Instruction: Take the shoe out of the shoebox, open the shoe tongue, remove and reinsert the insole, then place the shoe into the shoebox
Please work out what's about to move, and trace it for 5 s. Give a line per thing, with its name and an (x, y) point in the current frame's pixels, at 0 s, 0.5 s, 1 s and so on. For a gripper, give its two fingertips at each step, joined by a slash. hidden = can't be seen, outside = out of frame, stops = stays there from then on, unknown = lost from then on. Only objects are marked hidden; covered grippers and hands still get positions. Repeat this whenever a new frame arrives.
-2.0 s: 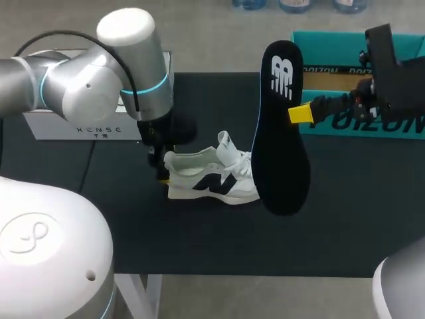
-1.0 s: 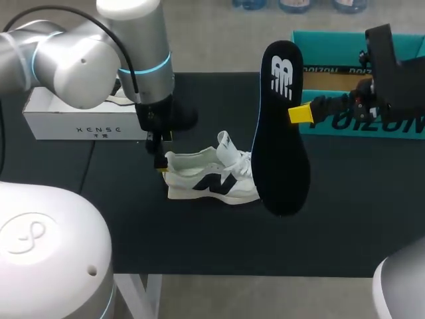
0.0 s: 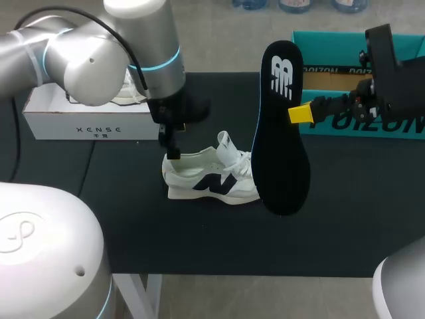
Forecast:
white sneaker: (219, 175) (219, 175) (219, 175) (219, 174) (219, 173) (216, 169) (211, 163) (215, 150) (228, 148) stops
robot's left gripper: (179, 133)/(177, 161) (199, 130)/(197, 155) (213, 139)/(211, 159) (217, 152)/(217, 155) (218, 153)/(217, 153) (218, 153)/(217, 153) (207, 145)/(206, 145) (216, 132)/(215, 132) (232, 129)/(231, 129) (233, 134)/(232, 133) (235, 135)/(234, 134)

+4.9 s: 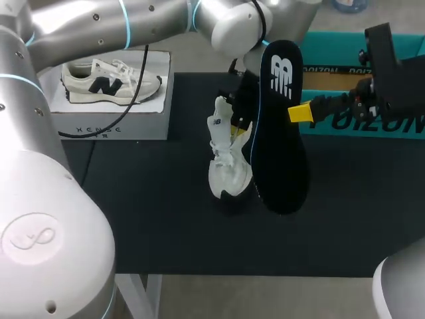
white sneaker: (230, 150) (228, 152) (228, 158) (228, 163) stops
black and blue insole: (281, 130) (281, 130) (281, 130) (281, 130) (281, 130) (283, 127) (296, 104) (311, 69) (311, 53) (319, 38) (310, 33)
robot's left gripper: (235, 134)/(234, 134) (233, 135)/(232, 135) (225, 144)/(225, 144) (241, 147)/(227, 142) (256, 125)/(223, 122) (268, 89)/(236, 95) (282, 61)/(252, 74) (291, 57)/(261, 73) (296, 36)/(269, 58) (289, 23)/(271, 50) (279, 17)/(275, 44)
robot's right gripper: (290, 117)/(290, 117) (290, 117)/(290, 117) (290, 117)/(290, 117) (290, 117)/(291, 117) (290, 117)/(291, 117) (290, 117)/(291, 117) (310, 93)/(311, 93) (320, 50)/(320, 50) (326, 29)/(326, 29) (336, 13)/(336, 14) (324, 10)/(325, 10)

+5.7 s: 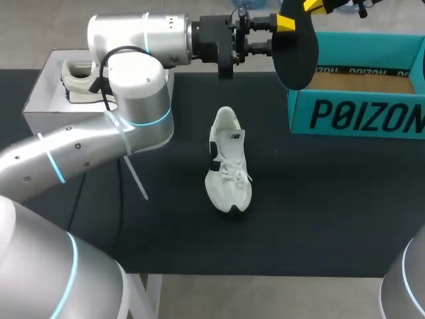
black and blue insole: (297, 26) (295, 26) (288, 33) (278, 36) (272, 37) (273, 36) (268, 25) (272, 19) (268, 25) (267, 30) (266, 35)
robot's left gripper: (294, 27)/(290, 45) (296, 42)/(296, 43) (290, 42)/(289, 44) (280, 40)/(280, 42) (274, 41)/(274, 43) (275, 40)/(275, 41) (272, 23)/(272, 25) (271, 16)/(271, 18) (266, 11)/(266, 12) (267, 11)/(267, 11) (267, 15)/(267, 14)
robot's right gripper: (304, 9)/(305, 10) (303, 8)/(304, 10) (312, 0)/(321, 24) outside/(344, 27) (339, 1)/(342, 34) (336, 4)/(343, 36) (332, 6)/(339, 37) (330, 10)/(337, 41) (329, 9)/(336, 41) (327, 9)/(335, 39) (326, 9)/(335, 38)

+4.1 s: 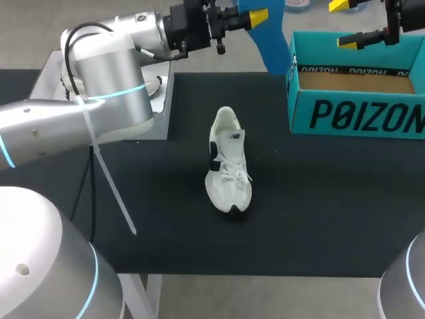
black and blue insole: (267, 27) (267, 31) (266, 36) (266, 41) (268, 43) (271, 49) (273, 51) (277, 51) stops
robot's left gripper: (266, 11)/(266, 12) (268, 13)/(268, 13) (266, 15)/(266, 14) (266, 16)/(266, 15) (269, 18)/(269, 17) (269, 31)/(269, 30) (269, 31)/(269, 29) (275, 30)/(275, 29) (278, 33)/(278, 32) stops
robot's right gripper: (329, 10)/(336, 41) (327, 8)/(336, 39) (324, 10)/(334, 39) (328, 5)/(342, 31) (323, 11)/(340, 33) (322, 5)/(349, 10) (315, 2)/(347, 3) (287, 5)/(330, 6) (272, 12)/(318, 11) (259, 10)/(304, 9) (257, 10)/(302, 8)

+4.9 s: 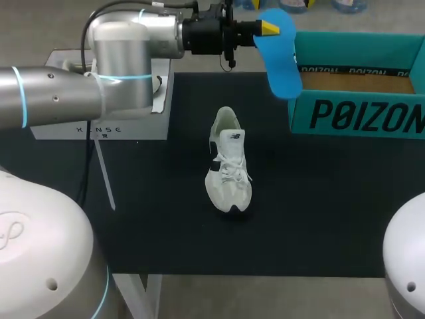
black and blue insole: (279, 53) (277, 53) (275, 54) (274, 54) (274, 54) (275, 53) (274, 50) (271, 47) (268, 41) (264, 34) (265, 26)
robot's left gripper: (278, 35)/(278, 33) (276, 34)/(276, 32) (272, 35)/(272, 34) (271, 34)/(271, 33) (273, 34)/(273, 33) (273, 33)/(273, 32) (275, 33)/(275, 31) (272, 28)/(272, 26) (269, 23)/(269, 22) (265, 18)/(266, 18) (264, 3)/(265, 4)
robot's right gripper: (257, 9)/(302, 8) (270, 7)/(313, 10) (301, 4)/(335, 19) (322, 16)/(352, 38) (330, 13)/(344, 43) (338, 18)/(340, 52) (340, 23)/(334, 56) stops

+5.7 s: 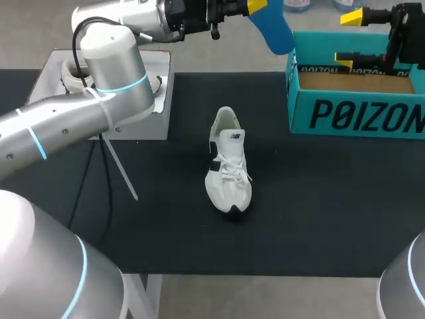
black and blue insole: (269, 15) (273, 6) (274, 1) (268, 1) (270, 2) (278, 6) (282, 10) (284, 13) stops
robot's left gripper: outside outside/(264, 0) (270, 4)/(270, 6) (270, 5)/(270, 7) outside (280, 5)/(280, 6) (287, 10)/(287, 11) (287, 12)/(287, 13) (288, 12)/(288, 14) (267, 3)/(261, 33) (220, 33)/(202, 70)
robot's right gripper: (340, 22)/(334, 55) (340, 23)/(334, 55) (337, 20)/(331, 53) (333, 17)/(328, 51) (334, 2)/(327, 37) outside/(309, 33) (298, 5)/(297, 21) (292, 9)/(292, 18) (292, 15)/(292, 17) (291, 14)/(291, 16) (294, 12)/(294, 13)

